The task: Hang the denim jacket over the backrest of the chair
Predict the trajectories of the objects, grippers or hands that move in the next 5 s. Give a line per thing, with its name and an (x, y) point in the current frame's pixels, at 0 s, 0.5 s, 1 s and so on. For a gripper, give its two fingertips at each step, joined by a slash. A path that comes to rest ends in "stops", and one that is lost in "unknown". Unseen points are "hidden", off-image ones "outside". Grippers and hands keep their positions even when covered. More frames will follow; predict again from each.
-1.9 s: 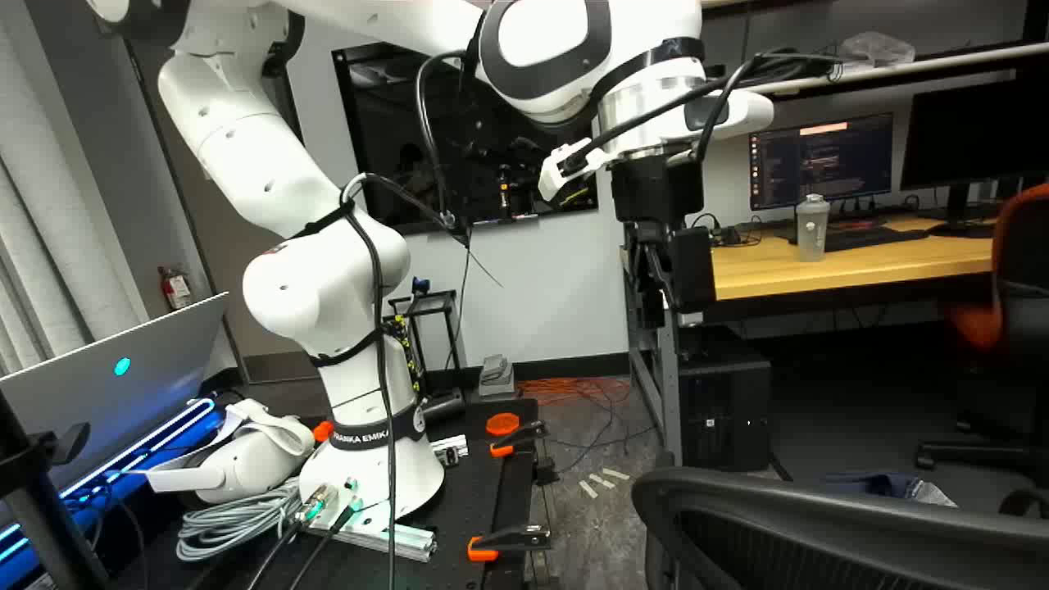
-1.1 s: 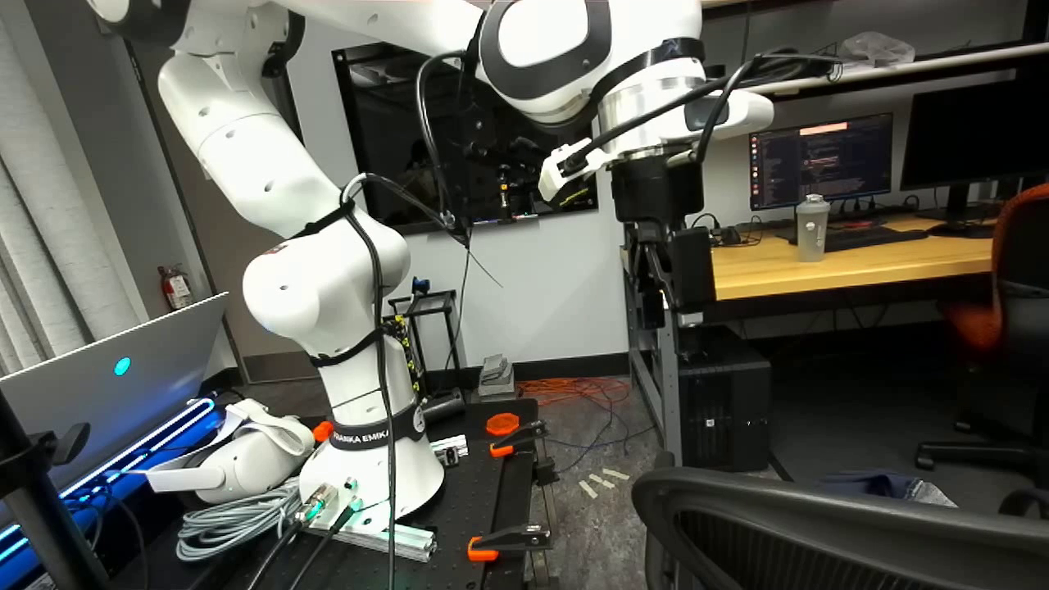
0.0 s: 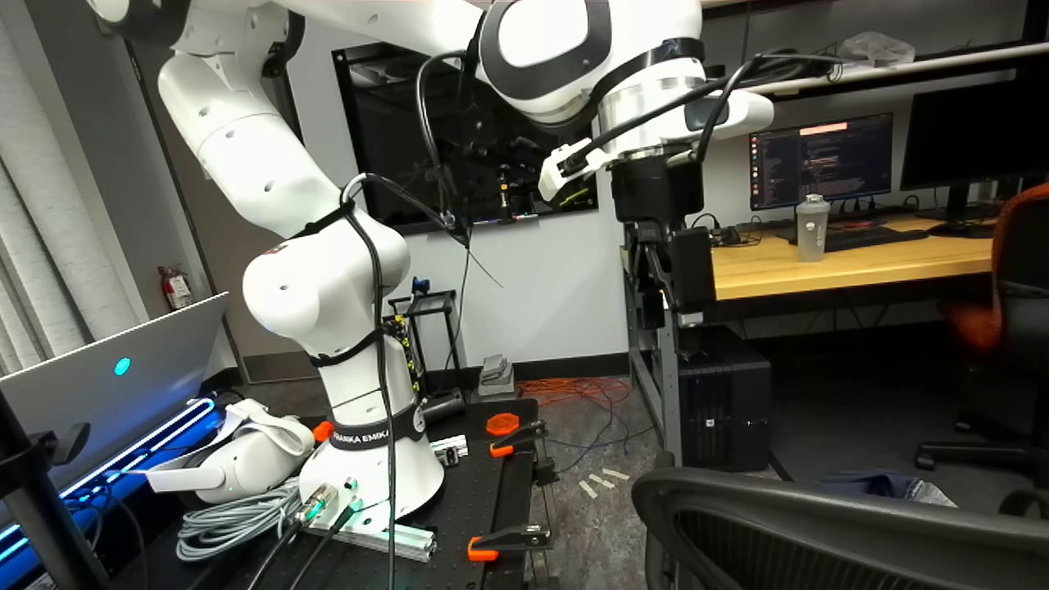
gripper: (688, 352)/(656, 329) (695, 354)/(662, 331) (743, 346)/(705, 327) (762, 340)/(721, 321) (781, 369)/(745, 346) (850, 429)/(813, 399) (886, 441)/(848, 412) (885, 450)/(848, 420) (898, 480)/(866, 446) (933, 502)/(899, 467) (930, 511)/(896, 474)

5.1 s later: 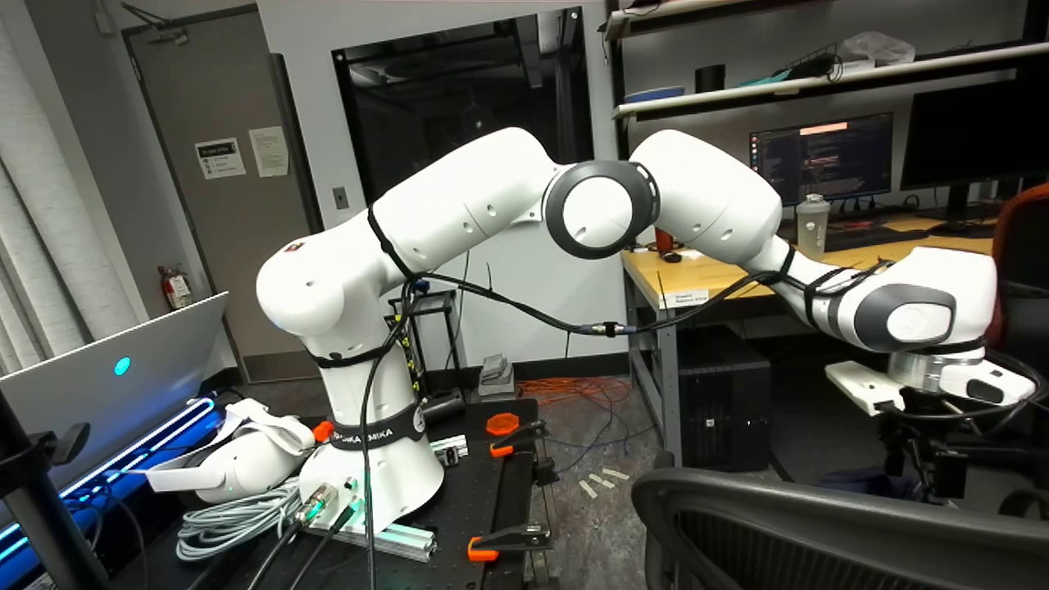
blue denim jacket: (893, 533) (893, 533) (898, 533) (916, 528) (947, 508) (964, 474) (969, 433) (964, 389) (954, 352) (944, 324) (943, 328)
gripper: (928, 514)/(893, 477) (941, 524)/(905, 487) (953, 525)/(931, 501) (979, 500)/(976, 497) (1047, 431)/(1044, 429) outside outside outside outside/(1046, 51) outside outside

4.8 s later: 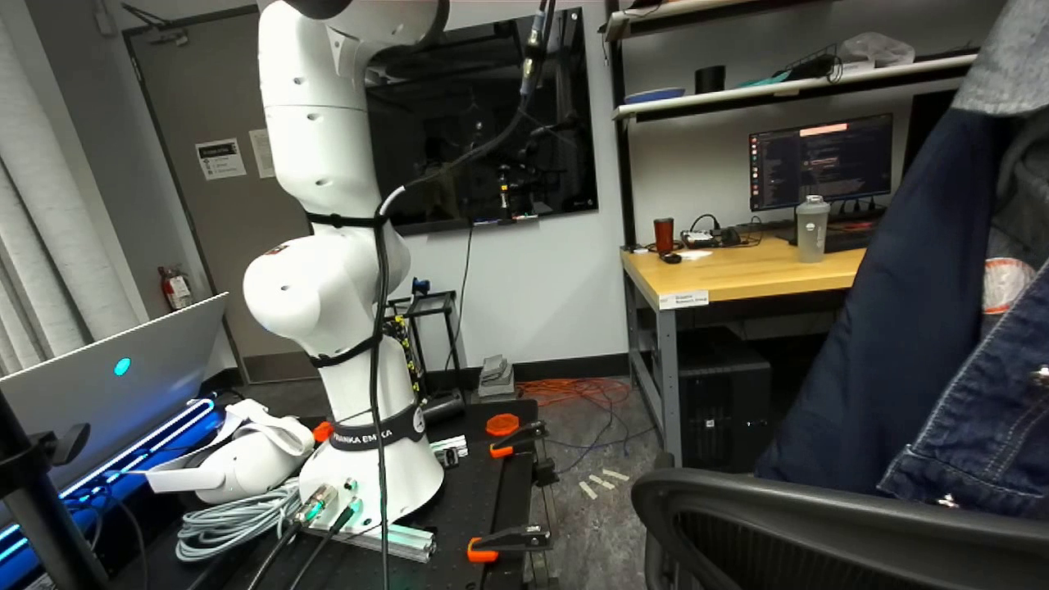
blue denim jacket: (941, 318) (946, 343) (961, 406) (998, 486) (1006, 503) (1006, 504) (1005, 510) (1004, 516) stops

